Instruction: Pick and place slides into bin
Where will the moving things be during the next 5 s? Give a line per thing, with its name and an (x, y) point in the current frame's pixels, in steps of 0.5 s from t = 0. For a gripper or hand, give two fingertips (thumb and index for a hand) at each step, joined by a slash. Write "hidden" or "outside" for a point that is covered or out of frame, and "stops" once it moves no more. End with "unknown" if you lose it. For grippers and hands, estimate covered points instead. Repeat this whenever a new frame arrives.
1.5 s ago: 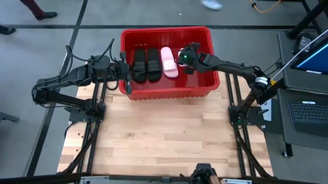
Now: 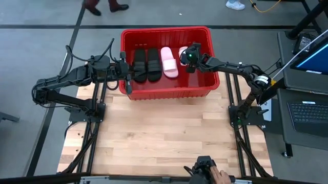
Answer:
human hand: (209, 177)/(212, 166) (208, 176)/(211, 165) (207, 175)/(210, 164) (205, 176)/(208, 165) (207, 176)/(210, 165) (207, 176)/(210, 165) (207, 178)/(210, 168) (207, 179)/(210, 171) (208, 181)/(211, 173) outside outside
robot's left gripper: (145, 71)/(145, 71) (145, 71)/(145, 71) (145, 71)/(145, 71) (145, 71)/(145, 71) (145, 71)/(145, 71) (146, 73)/(146, 74) (146, 74)/(146, 74) (146, 74)/(146, 74) (146, 74)/(146, 74) (145, 76)/(145, 76) (137, 79)/(137, 79)
robot's right gripper: (188, 54)/(188, 54) (188, 54)/(188, 54) (187, 57)/(187, 56) (186, 60)/(186, 59) (186, 65)/(187, 62) (187, 65)/(188, 62) (186, 65)/(187, 62) (189, 67)/(190, 63) (186, 60)/(187, 57) (180, 58)/(180, 58) (170, 80)/(170, 80)

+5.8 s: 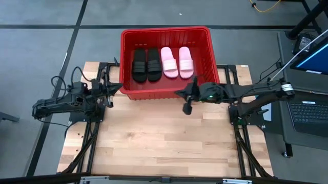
robot's left gripper: (124, 84)/(124, 84) (124, 87)/(124, 87) (126, 89)/(126, 89) (128, 94)/(128, 94) (129, 96)/(129, 96) (128, 93)/(128, 93) stops
robot's right gripper: (174, 93)/(174, 93) (183, 90)/(183, 89) (182, 92)/(182, 91) (181, 100)/(181, 100) (187, 99)/(187, 99) (189, 100)/(189, 99) (198, 102)/(198, 102) (205, 106)/(205, 106) (209, 104)/(209, 103) (211, 100)/(211, 99) (213, 98)/(213, 97)

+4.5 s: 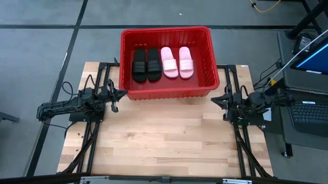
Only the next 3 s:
robot's right gripper: (211, 100)/(211, 99) (213, 98)/(213, 97) (209, 106)/(209, 105) stops

